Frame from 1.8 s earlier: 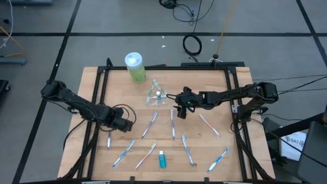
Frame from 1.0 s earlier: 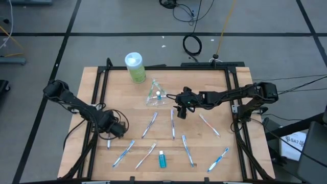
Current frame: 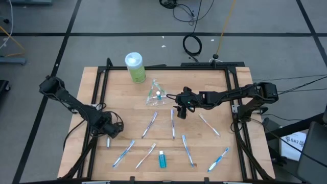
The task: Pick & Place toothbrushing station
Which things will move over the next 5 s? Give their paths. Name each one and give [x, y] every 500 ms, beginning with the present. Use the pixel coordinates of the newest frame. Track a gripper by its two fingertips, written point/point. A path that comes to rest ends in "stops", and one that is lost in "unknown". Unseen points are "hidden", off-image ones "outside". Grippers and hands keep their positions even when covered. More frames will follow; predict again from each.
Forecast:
blue and white toothbrush: [109, 135] [113, 131] [114, 130] [122, 118] [133, 105] [143, 94] [148, 92] [153, 91] [156, 91] stops
robot's left gripper: [107, 132]/[115, 131] [111, 130]/[118, 129] [113, 129]/[116, 129] [119, 125]/[120, 125] [135, 105]/[136, 105] [144, 89]/[145, 89] [151, 85]/[151, 85] [154, 91]/[154, 91] [155, 92]/[155, 92] [154, 92]/[158, 95] [151, 91]/[156, 95]

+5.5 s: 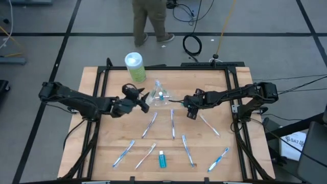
small teal bottle with white cap: [188, 105] [188, 105] [188, 105] [188, 105] [188, 105] [188, 105] [188, 105] [188, 105] [184, 104] [175, 103] [165, 101]
robot's right gripper: [189, 107]/[192, 101] [191, 109]/[194, 103] [193, 111]/[195, 105] [191, 111]/[193, 105] [193, 109]/[195, 103] [192, 109]/[194, 103] [191, 109]/[194, 104] [192, 109]/[193, 106] [189, 108]/[190, 106] [177, 108]/[178, 104] [166, 103]/[166, 100]

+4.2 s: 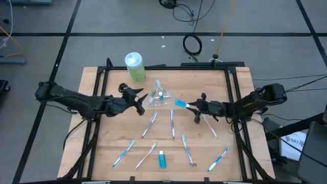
small teal bottle with white cap: [182, 104] [171, 102] [160, 100] [162, 97] [163, 98] [161, 102] [161, 100] [160, 99] [159, 99] [159, 99] [157, 101]
robot's right gripper: [186, 108]/[187, 105] [172, 108]/[172, 104] [167, 100]/[166, 97] [169, 95]/[167, 93] [169, 95]/[166, 95] [167, 100]/[164, 100] [166, 99]/[163, 98] [165, 99]/[163, 97] [165, 99]/[163, 97] [165, 99]/[163, 96] [166, 98]/[162, 93]

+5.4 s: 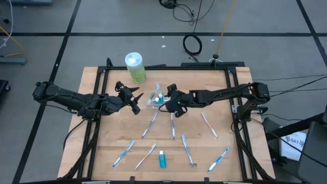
pink and white toothbrush: [209, 126] [209, 126] [209, 126] [209, 125] [202, 120] [186, 110] [170, 99] [164, 95] stops
robot's right gripper: [167, 104]/[165, 97] [184, 116]/[186, 108] [203, 121]/[208, 116] [205, 122]/[210, 118] [201, 121]/[202, 120] [182, 113]/[182, 113] [167, 95]/[167, 95] [163, 91]/[163, 91] [163, 93]/[163, 92] [165, 95]/[165, 95] [165, 97]/[165, 95]

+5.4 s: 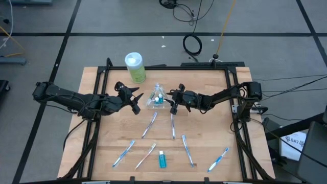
purple and white toothbrush: [150, 125] [150, 125] [150, 125] [150, 125] [149, 125] [148, 122] [150, 120] [148, 102] [149, 90] [151, 84] [152, 85]
robot's left gripper: [140, 88]/[144, 93] [143, 98]/[146, 103] [147, 110]/[150, 114] [151, 118]/[154, 122] [151, 119]/[154, 124] [152, 120]/[153, 120] [154, 119]/[154, 119] [149, 97]/[150, 98] [147, 84]/[148, 85] [151, 81]/[151, 81] [154, 83]/[155, 83]
robot's right gripper: [164, 99]/[166, 94] [164, 99]/[166, 93] [168, 100]/[171, 93] [169, 106]/[171, 98] stops

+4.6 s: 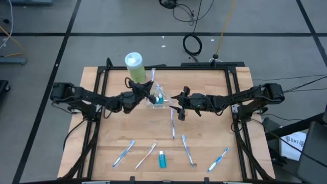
purple and white toothbrush: [152, 83] [152, 86] [153, 89] [153, 91] [154, 93] [154, 94] stops
robot's left gripper: [153, 82]/[153, 82] [154, 84]/[155, 84] [155, 88]/[155, 88] [152, 90]/[153, 91] [153, 91]/[155, 93] [154, 92]/[156, 94] [153, 93]/[155, 94] [152, 96]/[154, 98] [151, 98]/[153, 100] [149, 89]/[152, 92] [150, 88]/[153, 93]

